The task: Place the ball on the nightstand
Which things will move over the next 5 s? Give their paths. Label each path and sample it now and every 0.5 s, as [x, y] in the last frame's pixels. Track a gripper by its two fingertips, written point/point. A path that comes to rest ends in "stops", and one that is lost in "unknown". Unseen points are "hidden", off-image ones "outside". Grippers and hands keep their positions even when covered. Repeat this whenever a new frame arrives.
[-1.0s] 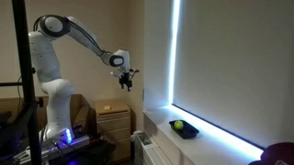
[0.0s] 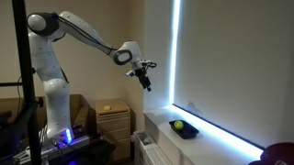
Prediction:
yellow-green tennis ball: [179, 125] [179, 125] [179, 125] [179, 125] [179, 125] [179, 125] [179, 125] [179, 125] [179, 123] [175, 111] [170, 98]
gripper: [150, 90]/[145, 88] [166, 101]/[162, 99] [174, 110]/[173, 105] [177, 103]/[176, 97] [176, 108]/[174, 101] [175, 119]/[174, 112] [175, 124]/[174, 116] [179, 128]/[179, 120] [181, 131]/[181, 125] [182, 127]/[183, 121] [173, 103]/[173, 98]

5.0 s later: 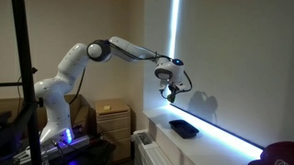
yellow-green tennis ball: [170, 98] [154, 94] [148, 94] [131, 87] [115, 80] [109, 80] [107, 88] [111, 94] [113, 96] [115, 100] [116, 102]
gripper: [173, 103]/[173, 98] [154, 98]/[154, 93] [150, 99]/[149, 94] [132, 91]/[130, 87] [113, 83]/[110, 79] [111, 83]/[108, 79] [107, 93]/[103, 91] [113, 94]/[109, 93] [118, 101]/[113, 100] [119, 103]/[115, 102] [118, 104]/[115, 103]

